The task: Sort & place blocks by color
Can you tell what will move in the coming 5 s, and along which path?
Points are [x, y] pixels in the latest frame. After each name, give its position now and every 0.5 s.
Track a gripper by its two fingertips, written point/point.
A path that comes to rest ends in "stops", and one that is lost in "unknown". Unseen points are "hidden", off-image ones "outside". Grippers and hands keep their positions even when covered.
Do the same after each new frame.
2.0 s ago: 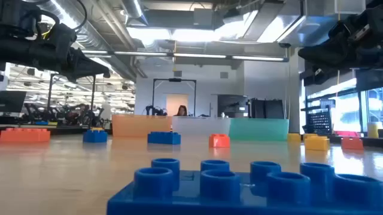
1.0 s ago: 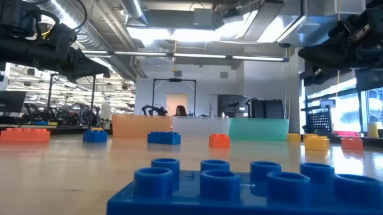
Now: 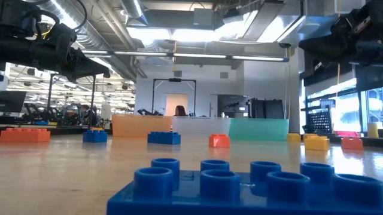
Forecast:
robot's right gripper: [298, 44]/[298, 44] [297, 48]/[297, 48] [294, 53]/[294, 54] [292, 69]/[292, 72] [302, 57]/[293, 64] [301, 55]/[292, 63] [299, 78]/[291, 85] [324, 90]/[303, 96] [334, 119]/[309, 120] [339, 139]/[313, 137] [324, 132]/[299, 129]

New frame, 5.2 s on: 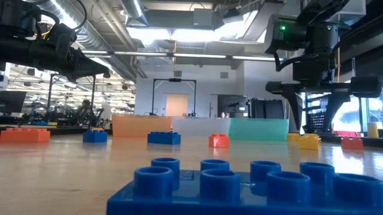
yellow block: [311, 142] [311, 142] [309, 142] [297, 138] [271, 115] [248, 78] [257, 92] [264, 123] [262, 130] [260, 136] [260, 136]
robot's left gripper: [107, 70]/[107, 70] [107, 70]/[107, 70] [107, 69]/[107, 69] [107, 69]/[107, 69] [99, 68]/[99, 68] [100, 54]/[100, 54] [117, 57]/[117, 57] [126, 53]/[126, 53] stops
robot's right gripper: [323, 133]/[299, 130] [322, 132]/[297, 130] [322, 146]/[298, 144] [311, 148]/[296, 146] [267, 117]/[258, 116] [241, 79]/[242, 81] [249, 96]/[254, 97] [258, 127]/[262, 126] [254, 129]/[259, 129] [254, 129]/[259, 128] [240, 88]/[243, 89]

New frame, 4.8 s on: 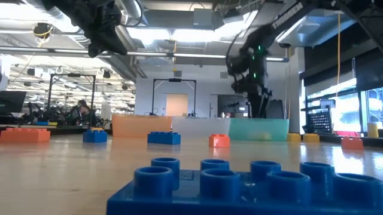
robot's left gripper: [126, 52]/[126, 52] [126, 49]/[126, 49] [106, 51]/[106, 51] [95, 58]/[95, 58] [93, 61]/[93, 61] [93, 62]/[97, 57] [100, 70]/[105, 60] [110, 92]/[103, 88] [103, 122]/[88, 124] [100, 137]/[83, 142] [98, 141]/[86, 144]
robot's right gripper: [254, 114]/[258, 114] [237, 52]/[236, 56] [252, 43]/[243, 52] [245, 39]/[235, 48] [243, 38]/[233, 47] [243, 39]/[233, 47] [242, 38]/[232, 47] [240, 37]/[230, 46] [238, 37]/[228, 45] [237, 36]/[228, 45] [234, 35]/[225, 43]

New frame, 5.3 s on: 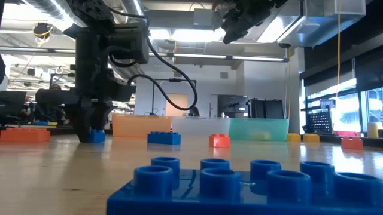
small blue block: [93, 136] [124, 99] [155, 73] [182, 73] [193, 104] [188, 125] [186, 133] stops
robot's left gripper: [96, 141]/[86, 143] [118, 116]/[116, 116] [155, 69]/[157, 67] [185, 76]/[188, 75] [192, 109]/[195, 108] [187, 118]/[191, 117] [187, 115]/[192, 114] [174, 82]/[175, 79] [157, 45]/[155, 38] [134, 24]/[130, 14] [123, 17]/[120, 9]
robot's right gripper: [234, 35]/[225, 43] [231, 36]/[224, 44] [221, 48]/[223, 53] [230, 43]/[234, 46] [234, 48]/[237, 50] [234, 49]/[237, 51] [230, 45]/[233, 47] [228, 36]/[227, 42] [236, 46]/[229, 51] [232, 76]/[223, 81] [224, 113]/[216, 117]

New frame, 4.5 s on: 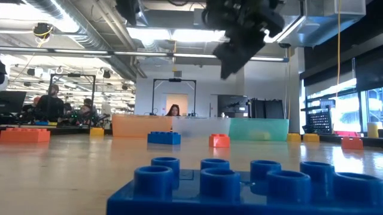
small red-orange block: [219, 141] [219, 141] [219, 141] [219, 141] [219, 141] [206, 126] [190, 108] [168, 94] [152, 90] [146, 103] [147, 118]
robot's left gripper: [134, 24]/[130, 14] [123, 17]/[120, 9] [123, 17]/[119, 9] [123, 17]/[119, 9] [123, 17]/[119, 9] [123, 17]/[119, 9] [122, 18]/[120, 10] [122, 20]/[121, 13] [123, 22]/[122, 16] stops
robot's right gripper: [232, 76]/[223, 81] [224, 113]/[216, 117] [220, 125]/[213, 128] [218, 128]/[211, 130] [223, 142]/[216, 142] [218, 147]/[214, 146] [189, 109]/[188, 109] [160, 78]/[163, 79] [144, 96]/[148, 97] [141, 108]/[145, 108] [142, 108]/[149, 108]

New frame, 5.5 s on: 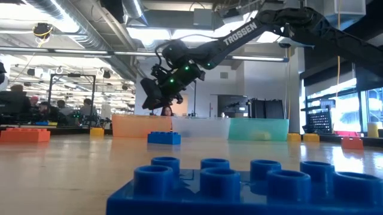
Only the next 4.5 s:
long blue block: [164, 138] [164, 138] [164, 138] [164, 138] [164, 138] [164, 138] [164, 138] [164, 138] [167, 135] [176, 122]
robot's left gripper: [122, 22]/[122, 16] [119, 23]/[119, 17] [101, 25]/[100, 16] [79, 69]/[77, 64] [83, 73]/[79, 67] [83, 60]/[81, 52] stops
robot's right gripper: [144, 107]/[149, 108] [141, 88]/[145, 90] [167, 62]/[167, 65] [198, 48]/[196, 54] [195, 83]/[192, 87] [172, 108]/[177, 112] [164, 120]/[171, 124] [167, 141]/[173, 142] [171, 147]/[174, 147] [182, 122]/[184, 123]

